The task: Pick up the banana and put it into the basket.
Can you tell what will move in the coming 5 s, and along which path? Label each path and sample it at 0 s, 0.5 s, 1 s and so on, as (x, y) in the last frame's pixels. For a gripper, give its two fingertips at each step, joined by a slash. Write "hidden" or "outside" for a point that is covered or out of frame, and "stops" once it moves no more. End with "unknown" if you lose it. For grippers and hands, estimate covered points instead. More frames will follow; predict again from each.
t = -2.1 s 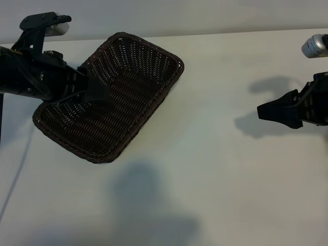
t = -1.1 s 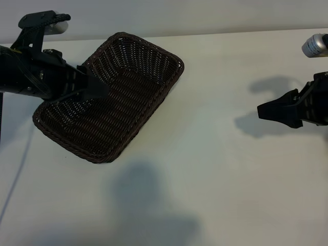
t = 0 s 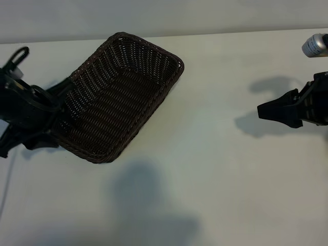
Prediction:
dark brown wicker basket: (109, 98) (111, 97) (113, 96) (119, 91) (129, 91) (154, 94) (168, 102) (182, 111) stops
robot's left gripper: (55, 142)/(73, 124) (63, 147)/(80, 130) (71, 151)/(86, 134) (79, 142)/(83, 137) (78, 124)/(84, 119) (87, 110)/(93, 108) (115, 117)/(121, 116) (121, 121)/(127, 120) (117, 124)/(135, 121) (99, 106)/(121, 105) (43, 83)/(68, 84)

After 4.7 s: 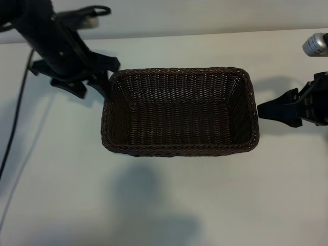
robot's left gripper: (85, 93)/(108, 93) (15, 81)/(42, 82) outside/(12, 79) outside outside outside outside outside stops
robot's right gripper: (262, 111)/(279, 107) (262, 111)/(279, 107) (262, 111)/(279, 107) (262, 111)/(279, 107) (262, 112)/(279, 108) (262, 112)/(279, 108) (262, 113)/(279, 109) (283, 92)/(304, 89) (327, 85)/outside outside outside

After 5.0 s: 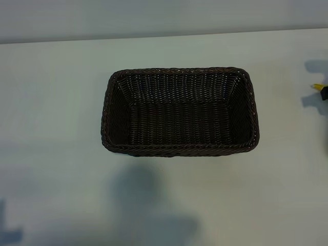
yellow banana: (325, 91) (323, 94) (321, 84) (320, 55) (250, 69) (189, 86) (182, 100) (181, 113) (180, 119) stops
robot's right gripper: outside outside outside outside (261, 69)/(275, 57) (183, 90)/(187, 71) (179, 108)/(182, 91) (175, 109)/(185, 85) (187, 73)/(204, 54) (267, 44)/(291, 38) outside

